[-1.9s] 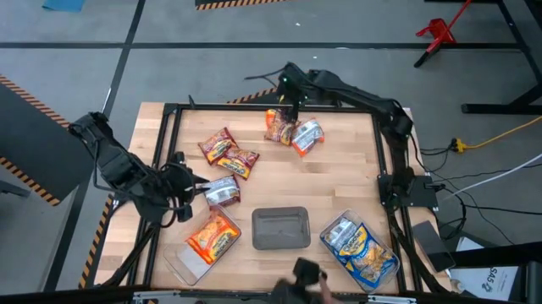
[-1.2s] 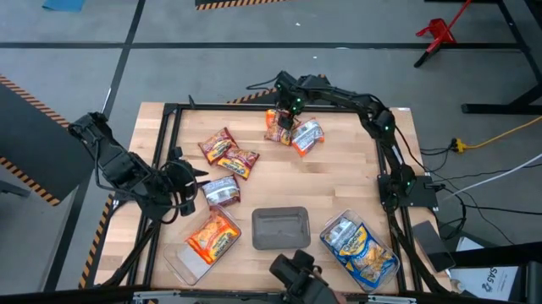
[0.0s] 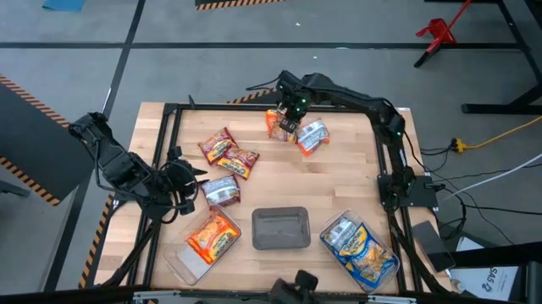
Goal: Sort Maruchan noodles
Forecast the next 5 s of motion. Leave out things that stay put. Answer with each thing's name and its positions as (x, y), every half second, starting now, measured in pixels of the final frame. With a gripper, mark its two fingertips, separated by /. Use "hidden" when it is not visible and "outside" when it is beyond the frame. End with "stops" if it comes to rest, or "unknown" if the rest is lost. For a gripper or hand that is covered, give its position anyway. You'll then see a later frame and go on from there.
maroon and yellow noodle packet: (285, 128) (283, 177) (282, 219) (287, 232) (290, 234) (292, 232) stops
robot's right gripper: (289, 121)/(289, 121) (285, 165)/(285, 165) (287, 208)/(287, 208) (289, 223)/(289, 223) (291, 224)/(291, 224) (295, 225)/(295, 222) (291, 218)/(291, 210) (294, 215)/(294, 215) (292, 215)/(292, 215) (289, 219)/(289, 219) (293, 222)/(293, 222)

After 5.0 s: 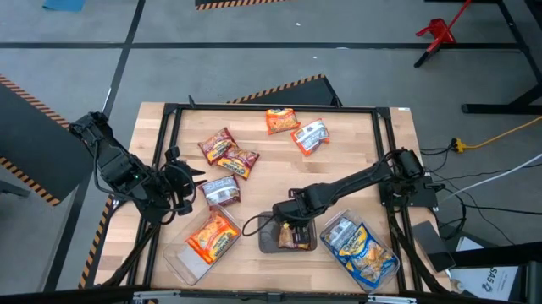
maroon and yellow noodle packet: (239, 161) (239, 161) (239, 162) (238, 162) (242, 172) (246, 182) (247, 182) (247, 182) (250, 173) (255, 174) (264, 189)
robot's right gripper: (293, 222)/(293, 222) (265, 190)/(265, 184) (241, 160)/(245, 143) (239, 158)/(246, 144) (247, 185)/(251, 171) (244, 163)/(247, 147) (246, 177)/(247, 163) (248, 174)/(249, 170) (249, 166)/(249, 166) (253, 158)/(253, 158) (268, 188)/(268, 188)

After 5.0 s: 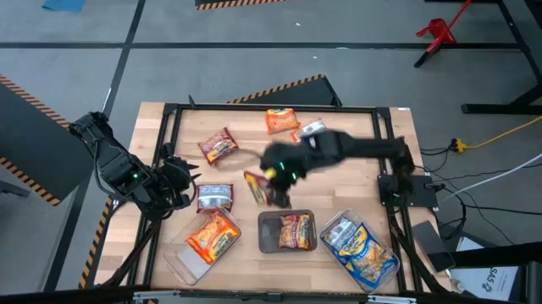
maroon and yellow noodle packet: (264, 189) (277, 201) (290, 186) (290, 196) (284, 214) (279, 228) (282, 228) (281, 233) (281, 236) (278, 241) (275, 241)
robot's right gripper: (268, 188)/(268, 188) (270, 223)/(270, 223) (302, 186)/(302, 186) (291, 200)/(291, 200) (279, 218)/(279, 218) (274, 225)/(274, 225) (281, 226)/(281, 226) (280, 230)/(280, 230) (281, 234)/(281, 234) (279, 242)/(279, 242) (276, 240)/(276, 240)

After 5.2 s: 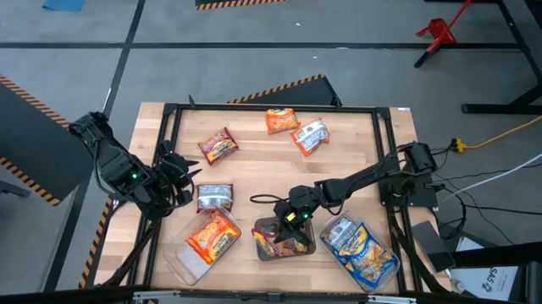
maroon and yellow noodle packet: (294, 236) (294, 237) (296, 229) (297, 225) stops
maroon and yellow noodle packet: (274, 241) (276, 241) (279, 234) (279, 230) stops
maroon noodle packet with white label: (215, 198) (215, 198) (215, 198) (215, 198) (215, 198) (215, 198) (215, 198) (215, 198) (215, 198) (229, 189) (242, 181)
gray plastic tray: (285, 236) (285, 238) (287, 229) stops
robot's right gripper: (274, 243)/(274, 243) (280, 240)/(279, 238) (284, 232)/(282, 224) (289, 220)/(287, 211) (293, 227)/(291, 218) (294, 220)/(293, 211) (275, 200)/(274, 188) (230, 196)/(227, 179) (221, 198)/(217, 183) (231, 188)/(231, 173) (259, 179)/(260, 165)

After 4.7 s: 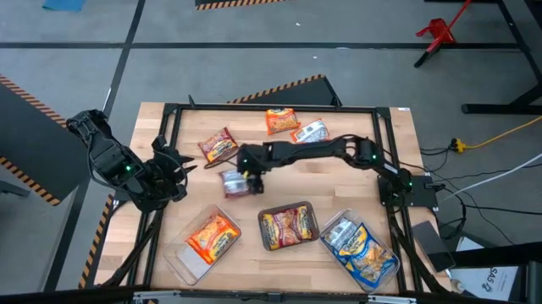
maroon and yellow noodle packet: (297, 224) (296, 221) (290, 209) (290, 203) (296, 209) stops
maroon and yellow noodle packet: (280, 229) (279, 226) (276, 216) (277, 214) (284, 220) stops
maroon noodle packet with white label: (238, 182) (244, 180) (246, 177) (250, 177) (251, 177) (251, 177) (253, 176) (257, 173) (249, 176) (240, 185) (240, 185)
gray plastic tray: (289, 225) (287, 223) (282, 213) (283, 209) (290, 215) stops
robot's right gripper: (247, 182)/(247, 167) (252, 192)/(249, 176) (245, 189)/(242, 174) (246, 190)/(244, 174) (241, 187)/(239, 170) (238, 194)/(237, 178) (241, 192)/(241, 177) (243, 179)/(243, 174) (238, 172)/(238, 172) (244, 166)/(244, 165) (246, 185)/(247, 168)

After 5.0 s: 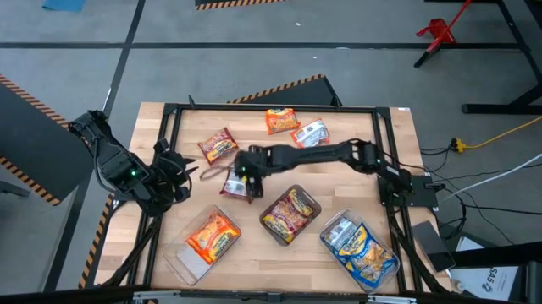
maroon noodle packet with white label: (240, 185) (240, 187) (241, 183) (257, 171) (282, 167) (295, 183) (300, 189) (301, 189) (302, 188) (302, 193) (301, 200)
robot's right gripper: (246, 185)/(247, 168) (247, 192)/(249, 174) (248, 188)/(249, 181) (252, 170)/(252, 169) (299, 166)/(299, 165) (302, 193)/(303, 192) (317, 184)/(318, 183) (324, 170)/(324, 168) (305, 170)/(305, 169) (306, 191)/(306, 190) (302, 198)/(302, 197)

